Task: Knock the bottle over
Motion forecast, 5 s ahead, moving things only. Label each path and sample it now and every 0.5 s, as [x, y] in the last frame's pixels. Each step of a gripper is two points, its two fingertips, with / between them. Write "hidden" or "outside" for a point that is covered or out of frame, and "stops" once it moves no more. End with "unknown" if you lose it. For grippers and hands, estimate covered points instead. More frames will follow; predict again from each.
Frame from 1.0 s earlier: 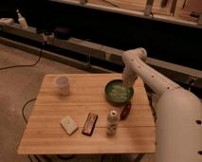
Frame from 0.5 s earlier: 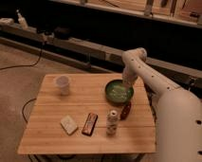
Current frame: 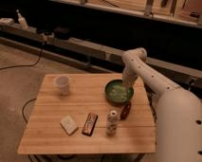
robot's right gripper: [129, 90]/[127, 89] [129, 90]/[127, 89] [129, 89]/[127, 89] [134, 86]/[131, 86] [136, 87]/[133, 87] [133, 99]/[130, 99] [142, 118]/[138, 118] [141, 120]/[137, 120] [139, 131]/[136, 131] [133, 133]/[130, 133] [131, 132]/[129, 132]

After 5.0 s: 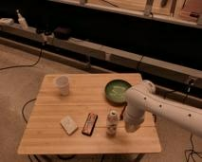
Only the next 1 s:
white labeled bottle: [112, 123] [111, 123] [99, 130]
robot's right gripper: [131, 132]/[129, 132] [121, 118]/[118, 117] [104, 119]/[102, 118]

